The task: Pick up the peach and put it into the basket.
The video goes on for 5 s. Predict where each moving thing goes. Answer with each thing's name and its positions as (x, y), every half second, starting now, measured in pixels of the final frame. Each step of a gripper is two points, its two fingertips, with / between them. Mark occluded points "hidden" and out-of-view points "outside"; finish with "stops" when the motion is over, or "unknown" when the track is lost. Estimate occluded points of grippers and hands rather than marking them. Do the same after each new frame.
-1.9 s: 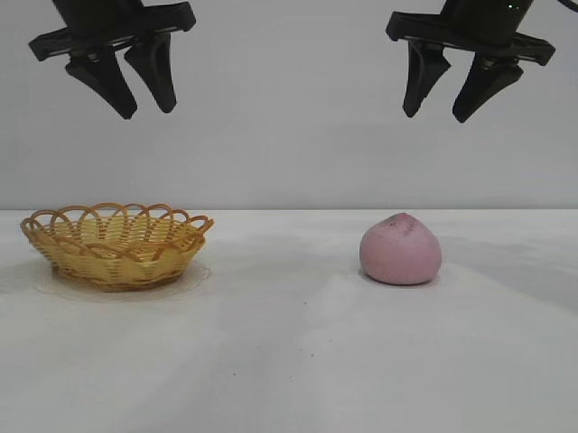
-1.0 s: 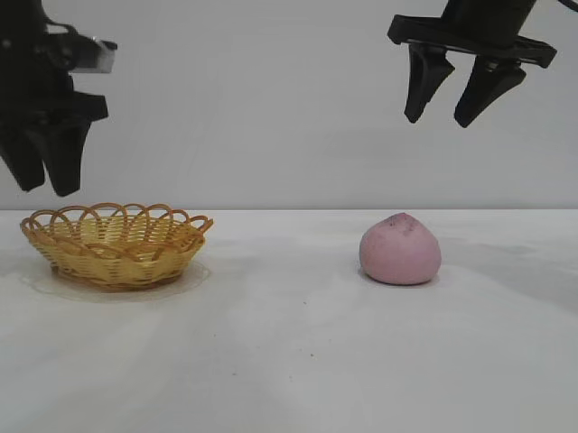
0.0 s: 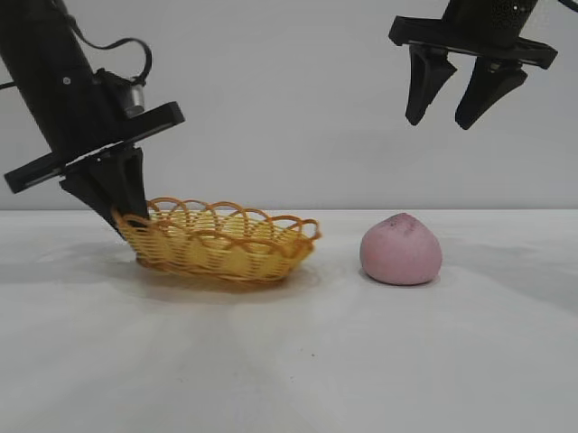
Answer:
yellow wicker basket: (217, 243) (231, 257) (240, 269) stops
left gripper: (132, 242)/(142, 239) (134, 260)/(149, 251) (127, 273)/(152, 257) (81, 253)/(140, 228) (25, 228)/(58, 211) outside outside outside outside outside outside
right gripper: (413, 124)/(464, 128) (412, 124)/(464, 128) (412, 124)/(462, 128) (417, 124)/(456, 127) (417, 124)/(454, 127) (415, 124)/(452, 128) (408, 145)/(446, 151) (400, 171)/(438, 179) (393, 184)/(430, 193) (385, 204)/(422, 211) (377, 223)/(414, 228)

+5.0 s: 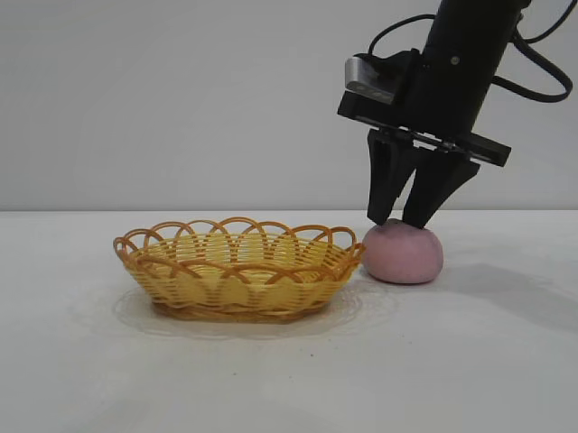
pink peach: (402, 252) (402, 252) (402, 252) (404, 252) (416, 250) (316, 148) (249, 240) (225, 257) stops
right gripper: (377, 223)/(414, 228) (378, 224)/(414, 229) (378, 224)/(414, 229) (382, 225)/(417, 229) (416, 236)/(435, 231) (317, 125)/(337, 118) (249, 221)/(269, 214) (240, 127)/(295, 140) (433, 120)/(465, 127) (561, 118)/(576, 121) outside

